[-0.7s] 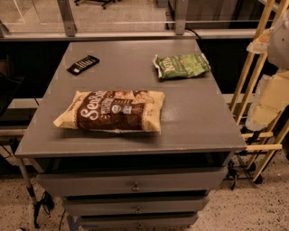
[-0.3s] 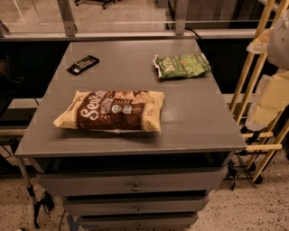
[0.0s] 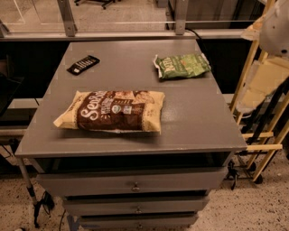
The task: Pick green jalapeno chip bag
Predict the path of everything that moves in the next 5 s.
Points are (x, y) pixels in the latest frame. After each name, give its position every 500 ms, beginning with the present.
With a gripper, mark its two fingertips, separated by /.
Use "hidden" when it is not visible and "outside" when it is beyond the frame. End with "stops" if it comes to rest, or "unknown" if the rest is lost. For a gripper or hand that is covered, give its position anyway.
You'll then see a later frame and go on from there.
green jalapeno chip bag: (182, 66) (182, 66) (182, 66) (182, 66) (182, 66) (182, 66) (182, 66) (182, 66) (182, 66) (182, 65) (186, 61)
robot gripper: (243, 110)/(243, 35) (224, 83)/(234, 17) (209, 71)/(226, 13) (198, 68)/(218, 17) (191, 69)/(213, 23) (183, 72)/(204, 31) (174, 77)/(192, 40) (170, 82)/(186, 44) (170, 80)/(179, 54) (171, 74)/(174, 64) (176, 62)/(177, 58)

